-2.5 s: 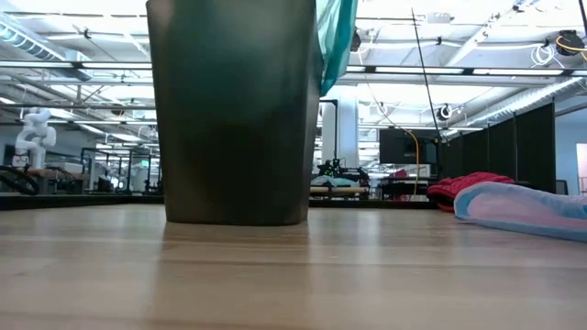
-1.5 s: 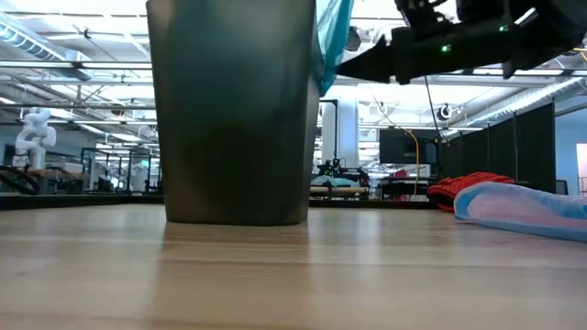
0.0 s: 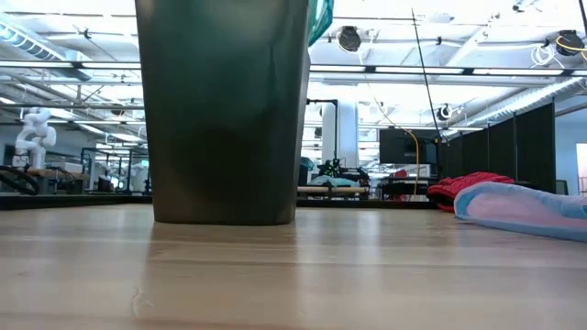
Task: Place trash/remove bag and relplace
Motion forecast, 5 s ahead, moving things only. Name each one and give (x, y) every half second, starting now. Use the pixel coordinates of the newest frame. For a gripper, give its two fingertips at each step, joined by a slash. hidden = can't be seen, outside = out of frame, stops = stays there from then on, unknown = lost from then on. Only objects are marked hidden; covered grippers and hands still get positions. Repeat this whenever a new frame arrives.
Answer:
teal trash bag: (318, 16) (324, 24) (325, 25) (326, 26) (327, 26) (327, 26) (323, 25) (321, 23) (323, 24) (324, 27) (323, 30)
robot's right gripper: outside (341, 37)/(346, 45) (308, 68)/(314, 89) (279, 68)/(279, 70) (294, 4)/(294, 4) (294, 62)/(295, 77) (274, 54)/(273, 64) (265, 6)/(265, 6) (272, 39)/(272, 39) outside outside/(287, 4)

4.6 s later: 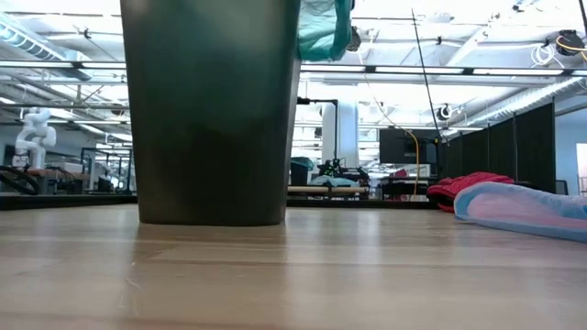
teal trash bag: (324, 28) (323, 30) (324, 32) (325, 32) (325, 30) (324, 27) (317, 19) (309, 12) (309, 9) (309, 6) (310, 14)
robot's right gripper: outside/(291, 2) outside outside outside (274, 30)/(270, 51) (254, 37)/(253, 41) (236, 2)/(236, 2) outside outside outside outside

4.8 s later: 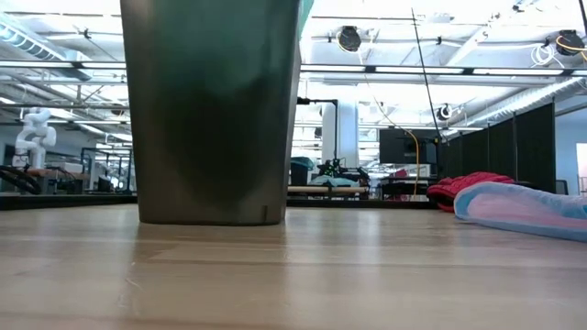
teal trash bag: (305, 9) (317, 20) (308, 13) (316, 16) (316, 19) (315, 19) (315, 19) (315, 25) stops

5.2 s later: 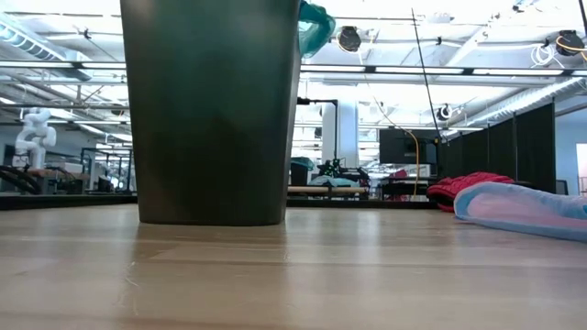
teal trash bag: (314, 27) (312, 30) (310, 33) (309, 35) (309, 33) (309, 30) (309, 30) (305, 30) (302, 28) hidden hidden

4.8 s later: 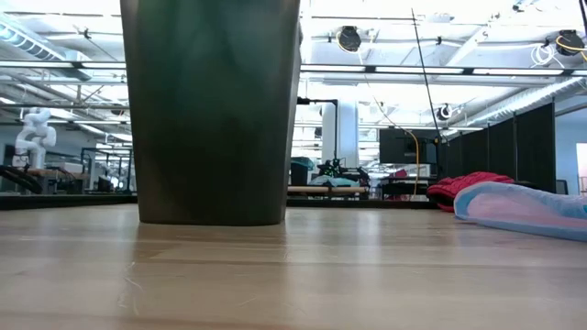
robot's right gripper: outside outside outside outside outside outside (175, 2)/(175, 2) outside outside outside (311, 27)/(308, 35)

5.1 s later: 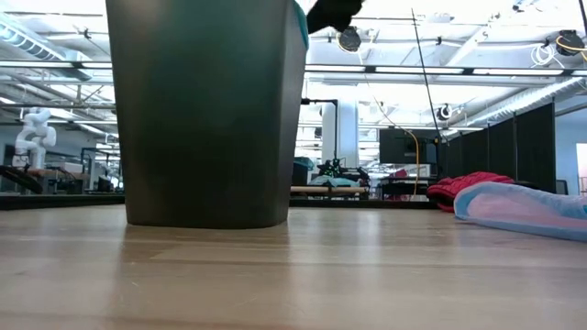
robot's right gripper: (304, 25)/(302, 35) (271, 58)/(272, 73) (252, 30)/(252, 30) outside outside outside outside outside outside outside outside

